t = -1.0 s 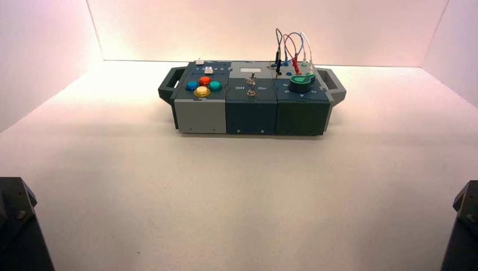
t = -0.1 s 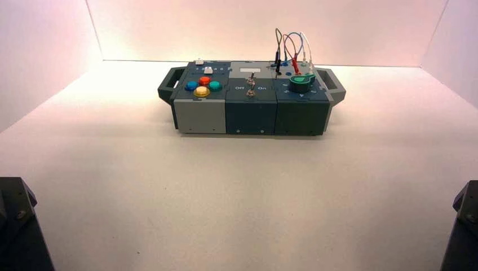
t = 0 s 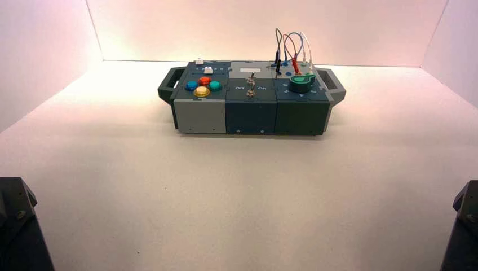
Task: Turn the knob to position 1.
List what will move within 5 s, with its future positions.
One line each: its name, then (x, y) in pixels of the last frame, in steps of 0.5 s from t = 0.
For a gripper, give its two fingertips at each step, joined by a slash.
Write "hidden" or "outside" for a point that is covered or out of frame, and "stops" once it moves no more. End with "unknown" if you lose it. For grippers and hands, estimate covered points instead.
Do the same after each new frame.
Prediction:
robot's left gripper: outside outside outside outside (167, 2)/(167, 2) stops
robot's right gripper: outside outside outside (385, 1)/(385, 1) (356, 46)/(356, 46) (332, 71)/(332, 71) (322, 72)/(322, 72) (306, 71)/(306, 71) (308, 58)/(308, 58) (310, 64)/(310, 64) (304, 68)/(304, 68)

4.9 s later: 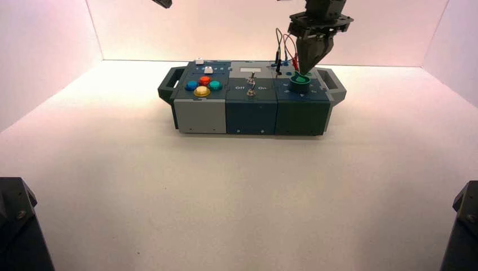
robot's right gripper: (304, 68)/(304, 68) (304, 61)/(304, 61) (297, 55)/(297, 55) (295, 67)/(295, 67) (296, 66)/(296, 66) (296, 55)/(296, 55) (294, 66)/(294, 66) (294, 66)/(294, 66) (303, 34)/(303, 34) (357, 22)/(358, 22) outside

